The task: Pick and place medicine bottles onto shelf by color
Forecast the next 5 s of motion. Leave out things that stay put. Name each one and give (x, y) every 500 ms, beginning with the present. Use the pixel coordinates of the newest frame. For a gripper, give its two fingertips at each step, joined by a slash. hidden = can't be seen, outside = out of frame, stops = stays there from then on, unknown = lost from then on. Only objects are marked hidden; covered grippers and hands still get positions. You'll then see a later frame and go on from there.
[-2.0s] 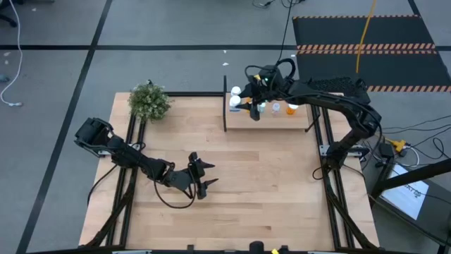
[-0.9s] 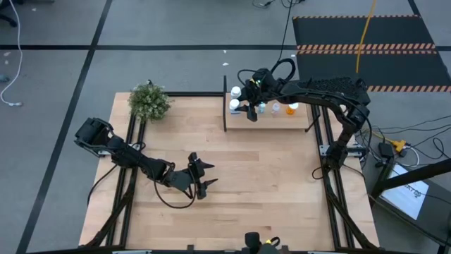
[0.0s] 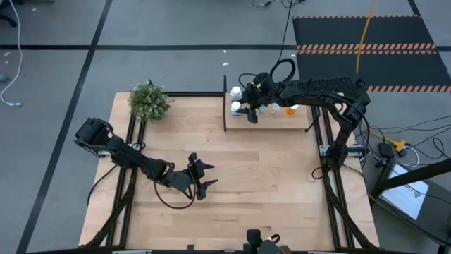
robot's right gripper: (236, 111)/(236, 104) (235, 110)/(235, 104) (235, 110)/(236, 103) (235, 110)/(236, 102) (235, 110)/(236, 102) (236, 110)/(236, 102) (237, 109)/(238, 102) (237, 111)/(237, 102) (238, 110)/(239, 100) (243, 108)/(245, 96) (259, 135)/(259, 125)

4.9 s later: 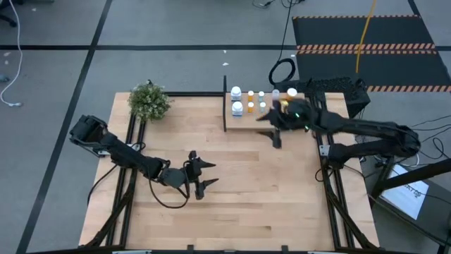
robot's left gripper: (216, 167)/(219, 180) (212, 152)/(213, 158) (202, 148)/(202, 148) (191, 150)/(191, 151) (187, 151)/(187, 151) (185, 153)/(185, 153) (182, 152)/(182, 153) stops
robot's right gripper: (255, 129)/(256, 118) (270, 145)/(270, 141) (276, 148)/(276, 147) (279, 144)/(279, 144) (279, 145)/(279, 145) (279, 150)/(279, 150) (281, 145)/(281, 145) (280, 145)/(280, 145) (281, 148)/(281, 148) stops

